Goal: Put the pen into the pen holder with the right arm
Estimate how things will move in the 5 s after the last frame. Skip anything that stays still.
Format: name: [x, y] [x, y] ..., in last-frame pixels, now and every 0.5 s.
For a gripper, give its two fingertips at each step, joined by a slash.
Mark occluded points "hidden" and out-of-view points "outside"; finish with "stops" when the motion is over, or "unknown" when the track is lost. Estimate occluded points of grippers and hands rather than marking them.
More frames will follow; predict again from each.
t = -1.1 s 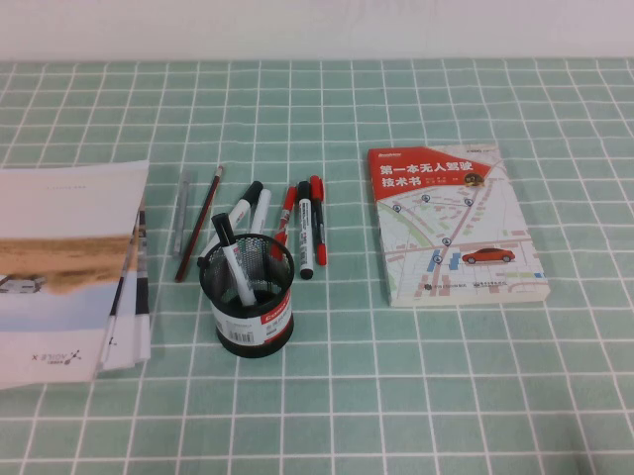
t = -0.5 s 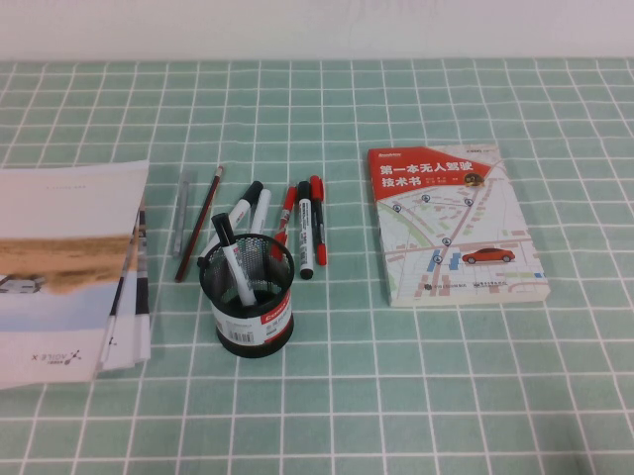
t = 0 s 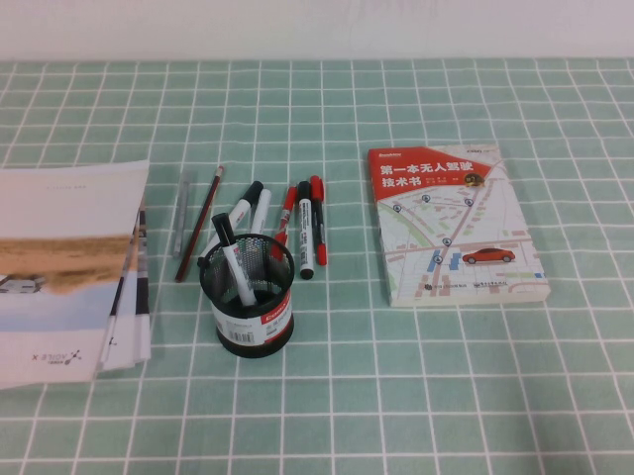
red and black marker pen: [319, 220] [319, 220] [319, 220] [319, 220] [319, 220] [319, 220] [325, 221] [345, 211] [361, 167] [301, 165] [242, 207]
robot's right gripper: outside outside [574, 273]/[574, 273] [380, 215]/[380, 215] [308, 208]/[325, 206] [313, 218]/[331, 215] [322, 223]/[332, 222] [339, 218]/[344, 217] [359, 176]/[365, 175] [301, 173]/[307, 170] [233, 230]/[238, 226]

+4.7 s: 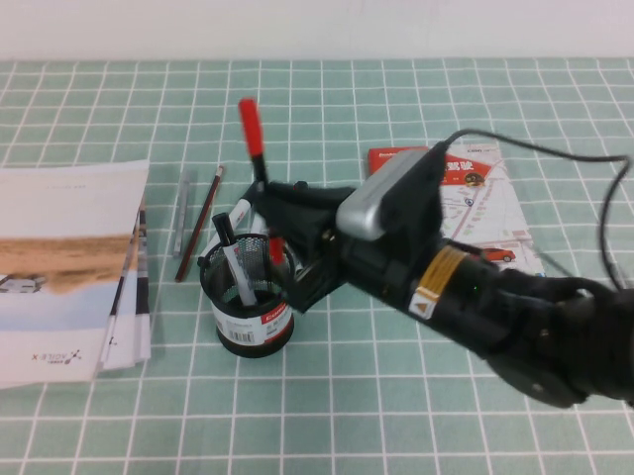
red and black marker pen: [263, 181] [228, 225] [231, 254] [232, 272] stops
robot's right gripper: [262, 200]/[267, 196] [230, 240]/[235, 236] [238, 261]/[257, 246] [293, 211]/[295, 209] [464, 303]/[464, 302] [558, 345]/[558, 345] outside outside outside outside outside

